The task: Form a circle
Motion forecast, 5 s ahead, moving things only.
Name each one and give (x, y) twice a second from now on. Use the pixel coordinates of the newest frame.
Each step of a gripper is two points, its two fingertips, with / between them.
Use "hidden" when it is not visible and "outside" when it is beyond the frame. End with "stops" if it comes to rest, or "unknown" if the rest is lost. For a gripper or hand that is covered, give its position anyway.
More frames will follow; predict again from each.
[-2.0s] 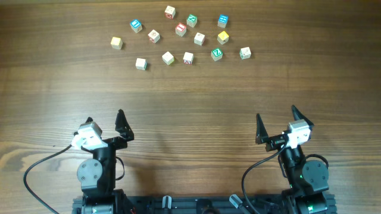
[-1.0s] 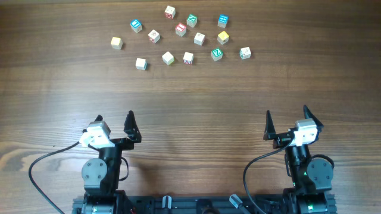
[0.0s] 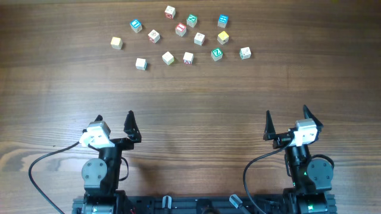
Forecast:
robot's left gripper: (101, 116)/(130, 112) (101, 116)/(130, 112) (101, 116)/(130, 112) (101, 116)/(130, 112) (101, 116)/(130, 112) (101, 116)/(130, 112) (101, 116)/(130, 112) (83, 105)/(116, 103) (88, 110)/(118, 104) (94, 117)/(123, 110) (94, 117)/(123, 110)

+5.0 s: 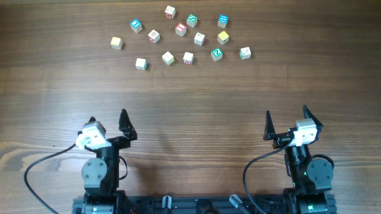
robot's left gripper: (94, 117)/(123, 110) (94, 117)/(123, 110) (94, 117)/(123, 110) (80, 112)/(111, 103) (54, 50)/(97, 44) (87, 26)/(123, 19) (107, 26)/(119, 24) (117, 42)/(137, 37) (125, 54)/(142, 50) (136, 64)/(153, 61) (138, 65)/(149, 63)
robot's right gripper: (268, 111)/(302, 106) (268, 111)/(302, 106) (268, 111)/(302, 106) (265, 112)/(298, 104) (295, 89)/(341, 82) (256, 31)/(288, 23) (256, 33)/(263, 32) (246, 46)/(270, 44) (230, 54)/(254, 51) stops

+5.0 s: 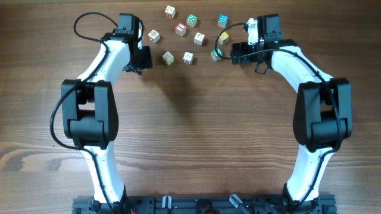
white block with teal side: hidden hidden (161, 91) (172, 100) (167, 102) (163, 98) hidden (164, 95) stops
robot's left gripper: (138, 65)/(149, 63) (140, 63)/(144, 63) (161, 91)/(165, 90) (169, 97)/(174, 96) (168, 103)/(173, 103) (161, 96)/(166, 96) (162, 94)/(167, 93) (157, 94)/(171, 93) (158, 42)/(170, 40) (161, 55)/(175, 53) (163, 61)/(170, 60)

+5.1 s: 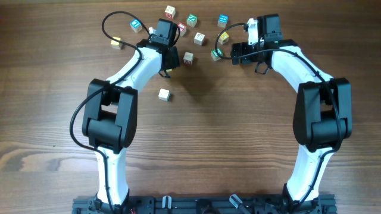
white block with yellow side: (168, 66) (173, 87) (173, 89) stops
robot's left gripper: (164, 63)/(170, 62) (169, 89)/(177, 87) (170, 87)/(179, 85) (165, 83)/(183, 79) (142, 86)/(151, 84) (142, 101)/(144, 100) (149, 93)/(149, 93) (152, 94)/(152, 94) (153, 96)/(154, 96) (151, 106)/(153, 105) (156, 105)/(156, 105)
robot's right gripper: (232, 54)/(256, 50) (232, 54)/(256, 50) (232, 54)/(256, 50) (232, 54)/(256, 50) (232, 54)/(256, 50) (232, 54)/(256, 50) (232, 52)/(256, 50) (231, 57)/(255, 58) (230, 64)/(254, 65) (231, 67)/(255, 68) (231, 67)/(255, 68)

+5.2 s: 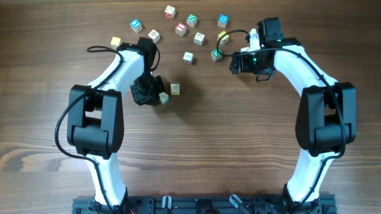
robot's left gripper: (157, 105)/(157, 105) (139, 87)/(156, 85) (155, 101)/(171, 103) (158, 98)/(169, 100) (159, 97)/(168, 98) (162, 98)/(173, 100) (159, 97)/(168, 99) (160, 99)/(168, 101) (161, 95)/(169, 98) (162, 95)/(168, 98) (158, 94)/(172, 99)
robot's right gripper: (231, 68)/(255, 69) (234, 43)/(260, 43) stops

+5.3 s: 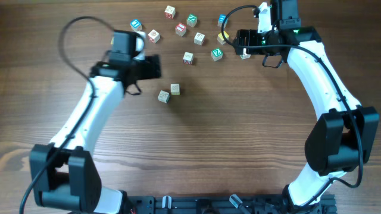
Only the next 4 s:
robot's left gripper: (136, 67)/(160, 65) (82, 90)/(103, 71) stops
robot's right gripper: (234, 43)/(260, 44) (190, 49)/(210, 41) (179, 66)/(190, 51) (180, 65)/(190, 50) (179, 68)/(192, 49) (177, 64)/(191, 45) (181, 61)/(194, 44) (182, 63)/(195, 49) (185, 58)/(193, 50)

